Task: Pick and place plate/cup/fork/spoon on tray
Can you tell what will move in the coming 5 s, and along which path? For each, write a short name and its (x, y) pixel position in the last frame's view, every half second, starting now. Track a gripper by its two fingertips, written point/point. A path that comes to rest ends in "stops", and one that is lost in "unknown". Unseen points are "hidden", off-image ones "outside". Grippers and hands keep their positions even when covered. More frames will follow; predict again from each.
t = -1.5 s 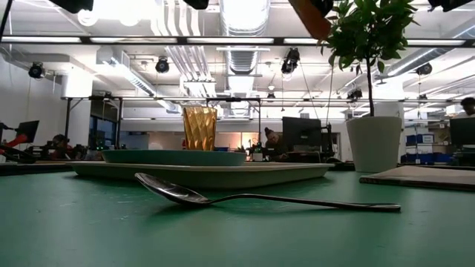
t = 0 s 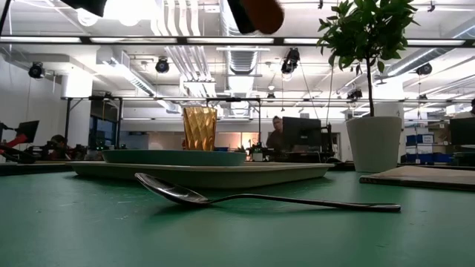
fork with copper-coloured handle: (258, 6) (238, 15) (218, 24) (227, 29) (243, 34) (248, 33) (250, 31) (248, 32) (219, 18) (212, 18) (207, 19)
robot's left gripper: outside outside outside outside (233, 23)/(237, 14) (243, 44)/(250, 38) (245, 43)/(246, 43) (241, 49)/(241, 49) (204, 31)/(204, 31) (188, 35)/(188, 35) (189, 39)/(189, 39)
robot's right gripper: outside outside outside (246, 4)/(246, 4) (256, 11)/(256, 11) (252, 11)/(252, 11) (252, 11)/(252, 11) (250, 5)/(255, 14) outside/(279, 19) (321, 1)/(318, 24) outside/(263, 9)

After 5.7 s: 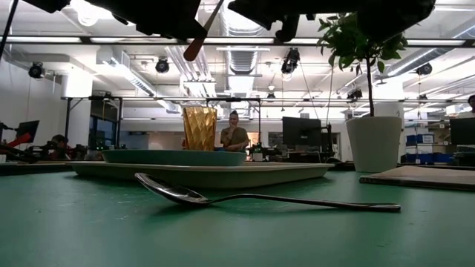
fork with copper-coloured handle: (212, 17) (213, 18) (236, 26) (297, 22) (315, 24) (321, 28) (320, 32) (320, 34) (286, 49) (235, 102) (237, 125)
robot's left gripper: (202, 34)/(202, 34) (202, 34)/(202, 34) (209, 28)/(211, 29) outside outside (314, 5)/outside (329, 9)/outside (333, 7)/(334, 6) (274, 75)/(274, 75) (243, 110)/(243, 109) (245, 132)/(246, 131)
robot's right gripper: outside/(231, 5) outside/(223, 0) (234, 9)/(234, 9) outside outside outside outside outside outside outside outside

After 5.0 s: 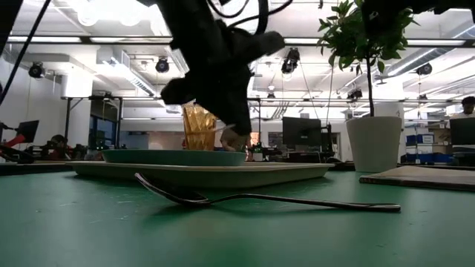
fork with copper-coloured handle: (237, 125) (237, 149) (249, 165) stops
robot's left gripper: (245, 132)/(246, 131) (241, 155)/(242, 155) (238, 164)/(243, 164) (246, 133)/(252, 132) (269, 67)/(275, 63) (279, 48)/(285, 41) (276, 10)/outside (270, 82)/(274, 67) (247, 152)/(250, 144) (242, 155)/(245, 146) (244, 158)/(249, 144)

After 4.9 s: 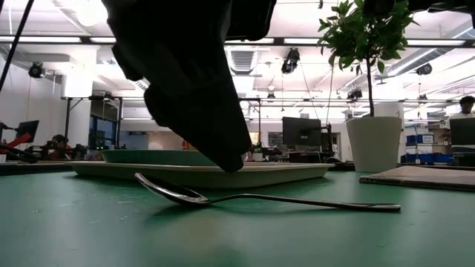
silver metal spoon: (252, 197) (252, 197) (252, 197) (246, 197) (187, 75) (174, 57) (173, 63) (171, 70) (173, 71) (178, 69) (188, 63)
robot's left gripper: (236, 161)/(240, 143) (252, 192)/(256, 195) (249, 206)/(250, 209) (246, 200)/(246, 200) (211, 45)/(211, 45) (132, 76)/(132, 76) (168, 72)/(168, 72) (173, 72)/(173, 72) (174, 70)/(174, 70) (179, 67)/(178, 67) (186, 52)/(176, 62)
robot's right gripper: outside outside outside outside outside outside (293, 39)/(288, 50) (221, 59)/(224, 72) (196, 78)/(201, 88) (200, 84)/(200, 84) (221, 70)/(221, 70)

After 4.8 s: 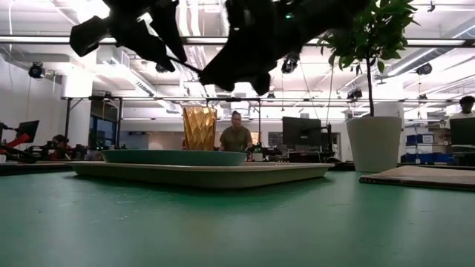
silver metal spoon: (178, 62) (202, 66) (248, 88) (258, 66) (264, 59) (258, 65) (245, 47) (243, 3) hidden hidden hidden
robot's left gripper: (184, 62)/(176, 68) (195, 27)/(187, 36) (189, 5)/(187, 8) outside (257, 40)/(259, 28) (263, 44)/(263, 43) (245, 31)/(245, 31) outside outside outside (229, 20)/(232, 15)
robot's right gripper: (206, 79)/(206, 79) (233, 65)/(233, 65) (251, 54)/(251, 54) (263, 28)/(263, 28) (260, 23)/(260, 23) (254, 30)/(254, 30) (275, 1)/(275, 11) (272, 16)/(272, 30) (246, 5)/(246, 12) (274, 10)/(274, 10) (314, 36)/(314, 36)

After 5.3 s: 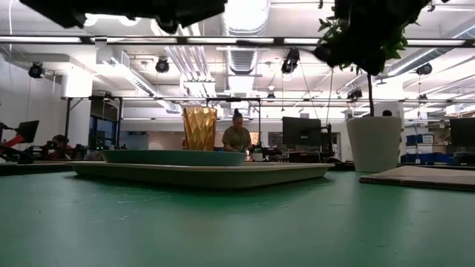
silver metal spoon: (291, 46) (273, 50) (256, 57) (255, 58) (253, 58) (217, 71) (154, 102) (125, 133) hidden hidden hidden
robot's left gripper: (222, 8)/outside (252, 9)/(257, 4) (261, 45)/(267, 52) (261, 51)/(264, 56) (259, 60)/(259, 61) (235, 68)/(235, 68) (153, 105)/(153, 105) (133, 135)/(133, 135) (140, 151)/(140, 151) (138, 151)/(143, 151) (157, 67)/(154, 66)
robot's right gripper: (330, 57)/(330, 57) (308, 50)/(308, 50) (297, 57)/(297, 57) (294, 60)/(294, 61) (291, 59)/(291, 59) (285, 46)/(289, 54) outside/(310, 13) outside/(312, 12) (308, 5)/(310, 18) (317, 13)/(316, 25) (336, 17)/(325, 28)

